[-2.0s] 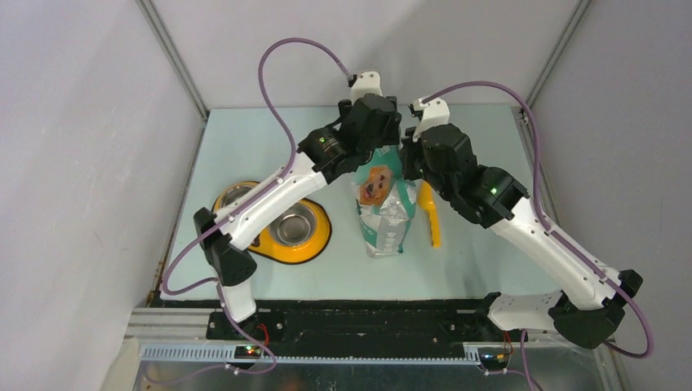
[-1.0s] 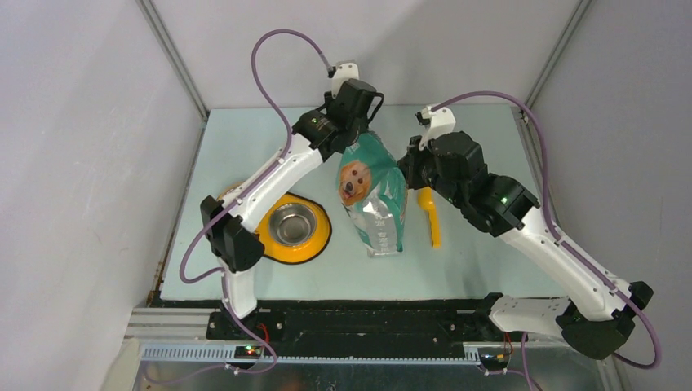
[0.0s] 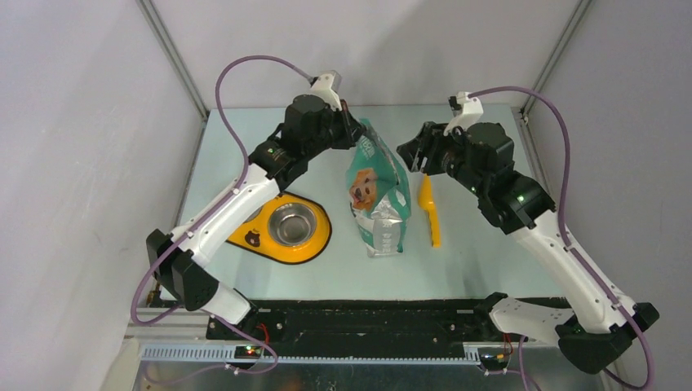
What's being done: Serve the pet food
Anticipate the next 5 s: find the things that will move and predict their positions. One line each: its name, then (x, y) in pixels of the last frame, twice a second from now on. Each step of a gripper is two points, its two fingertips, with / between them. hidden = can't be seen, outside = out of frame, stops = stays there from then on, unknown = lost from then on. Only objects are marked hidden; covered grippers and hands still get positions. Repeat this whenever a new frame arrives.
robot's left gripper: (366, 129)/(366, 129) (368, 130)/(368, 130) (368, 131)/(368, 131) (359, 129)/(359, 129) (354, 130)/(384, 136) (359, 138)/(381, 140) (359, 134)/(380, 134) (378, 141)/(378, 141) (369, 138)/(369, 138) stops
robot's right gripper: (398, 148)/(416, 146) (374, 131)/(389, 128) (379, 133)/(379, 133) (394, 126)/(394, 126) (385, 134)/(385, 134) (375, 142)/(375, 142) (375, 143)/(375, 143) (386, 142)/(386, 142) (391, 131)/(391, 131) (388, 152)/(399, 148) (414, 149)/(414, 149)

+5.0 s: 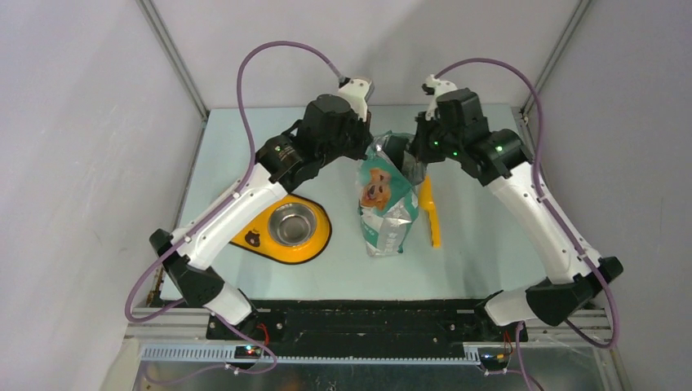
robot's left gripper: (370, 137)/(370, 137) (354, 144)/(385, 151) (371, 150)/(402, 153) (401, 159)/(401, 159) (370, 154)/(370, 154) (355, 144)/(355, 144) (322, 130)/(355, 143) (287, 133)/(324, 143) (254, 212)/(282, 205) (266, 215)/(293, 207) (264, 222)/(289, 212)
robot's right gripper: (413, 149)/(413, 149) (405, 159)/(405, 159) (405, 162)/(405, 162) (413, 160)/(413, 160) (417, 146)/(417, 146) (405, 138)/(405, 138) (394, 132)/(417, 115) (414, 139)/(443, 129) (430, 211)/(458, 219) (417, 221)/(444, 225) (427, 225)/(434, 225)

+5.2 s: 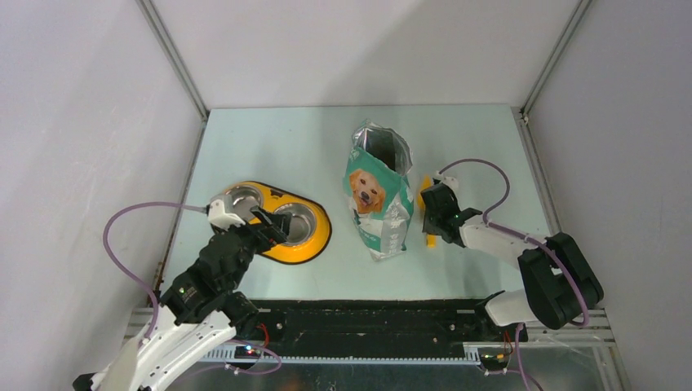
yellow plastic scoop: (428, 210) (453, 184) (447, 157) (409, 139) (382, 139) (371, 158) (373, 194) (374, 231) (369, 222) (364, 199) (367, 192)
robot's left gripper: (265, 223)/(290, 213) (306, 214)/(330, 221) (390, 190)/(416, 215) (387, 179)/(415, 203) (389, 192)/(396, 197) (361, 216)/(366, 221) (353, 277)/(355, 282) (351, 294)/(352, 298) (313, 219)/(327, 238) (321, 190)/(338, 203) (323, 189)/(332, 199)
robot's right gripper: (429, 225)/(435, 225) (449, 203)/(455, 207) (450, 180)/(454, 183) (390, 177)/(394, 178) (383, 179)/(391, 178) (412, 204)/(436, 172) (389, 221)/(390, 180) (394, 220)/(392, 211) (395, 201)/(396, 199) (392, 191)/(392, 190) (394, 188)/(395, 187)

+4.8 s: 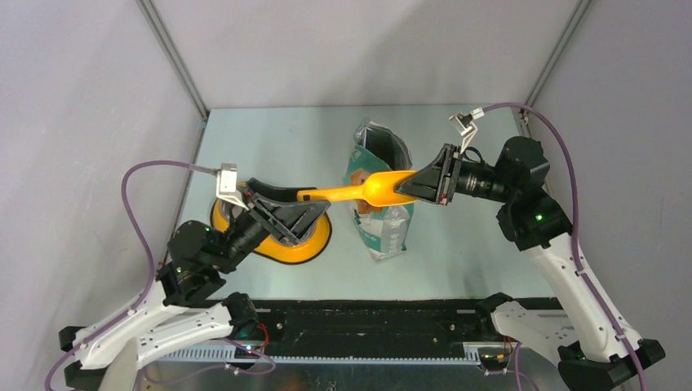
teal dog food bag: (379, 189) (379, 189) (379, 189) (379, 189) (379, 189) (379, 189) (380, 189) (385, 191) (410, 181) (407, 184) (387, 199)
yellow plastic scoop: (367, 190) (367, 195) (367, 196) (366, 193) (365, 190) (325, 176) (287, 178) (278, 180) (286, 178) (300, 183) (317, 197)
robot's left gripper: (320, 188)/(331, 199) (337, 193)/(343, 199) (341, 196)/(344, 200) (345, 199)/(347, 202) (341, 198)/(343, 201) (305, 189)/(308, 191) (268, 196)/(272, 196) (262, 197)/(266, 197) (277, 192)/(282, 192) (283, 191)/(288, 191) (297, 209)/(300, 209)
robot's right gripper: (394, 186)/(395, 186) (393, 189)/(393, 189) (394, 192)/(394, 192) (395, 189)/(395, 189) (396, 188)/(400, 182) (404, 150)/(421, 143) (382, 140)/(405, 136) (401, 150)/(401, 150) (442, 135)/(442, 135) (387, 153)/(387, 153) (359, 163)/(359, 163)

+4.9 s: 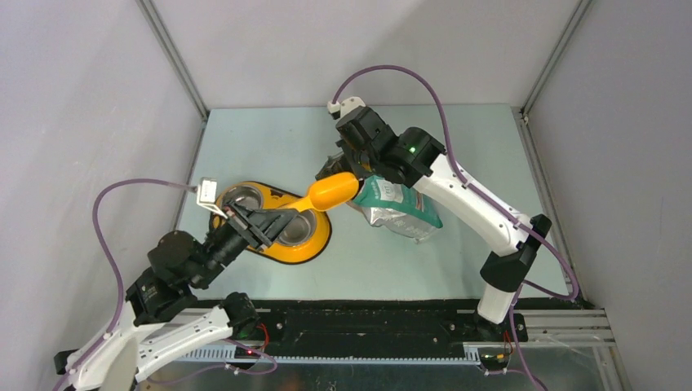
teal dog food bag: (387, 199) (387, 202) (384, 204) (384, 204) (400, 202) (414, 201) (415, 201) (413, 202) (409, 203) stops
yellow plastic scoop: (318, 198) (313, 189) (325, 195) (336, 198) (361, 196) (373, 194) (371, 197) (371, 198) (367, 198) stops
robot's left gripper: (294, 208)/(298, 209) (295, 200)/(300, 198) (317, 194)/(323, 190) (331, 195)/(338, 192) (354, 201)/(359, 199) (361, 196)/(364, 194) (350, 202)/(352, 199) (352, 200)/(355, 197) (347, 204)/(350, 202) (342, 205)/(345, 202) (341, 197)/(343, 193)
robot's right gripper: (359, 162)/(359, 162) (354, 169)/(354, 169) (354, 171)/(354, 171) (356, 169)/(356, 169) (372, 174)/(372, 174) (405, 164)/(405, 164) (403, 169)/(403, 169) (405, 169)/(405, 169) (403, 170)/(403, 170) (400, 166)/(400, 166) (403, 165)/(403, 165)

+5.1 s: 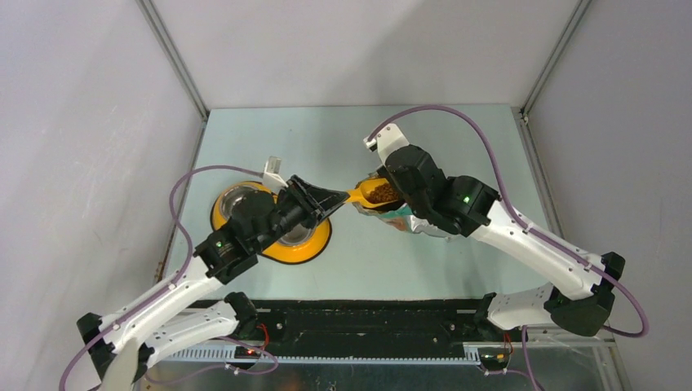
teal dog food bag: (404, 203) (408, 207) (418, 208) (422, 208) (422, 208) (422, 208) (423, 206) (423, 206) (423, 205) (424, 200) (417, 198)
yellow plastic scoop: (364, 194) (369, 203) (358, 199) (322, 191) (283, 205) (269, 224) (270, 225) (269, 225) (262, 226) (269, 221) (282, 210)
robot's left gripper: (344, 197)/(346, 193) (343, 208)/(343, 204) (328, 205)/(326, 202) (297, 203)/(295, 200) (264, 221)/(264, 217) (248, 236)/(249, 232) (253, 234)/(256, 229) (254, 230)/(257, 225) (250, 230)/(255, 225) (256, 223)/(262, 219) (273, 206)/(277, 203)
robot's right gripper: (403, 165)/(403, 165) (405, 169)/(405, 169) (417, 163)/(417, 163) (422, 163)/(422, 163) (423, 161)/(423, 161) (424, 159)/(424, 159) (425, 157)/(425, 157) (425, 156)/(425, 156) (425, 156)/(425, 156) (420, 149)/(420, 149) (405, 139)/(405, 139)

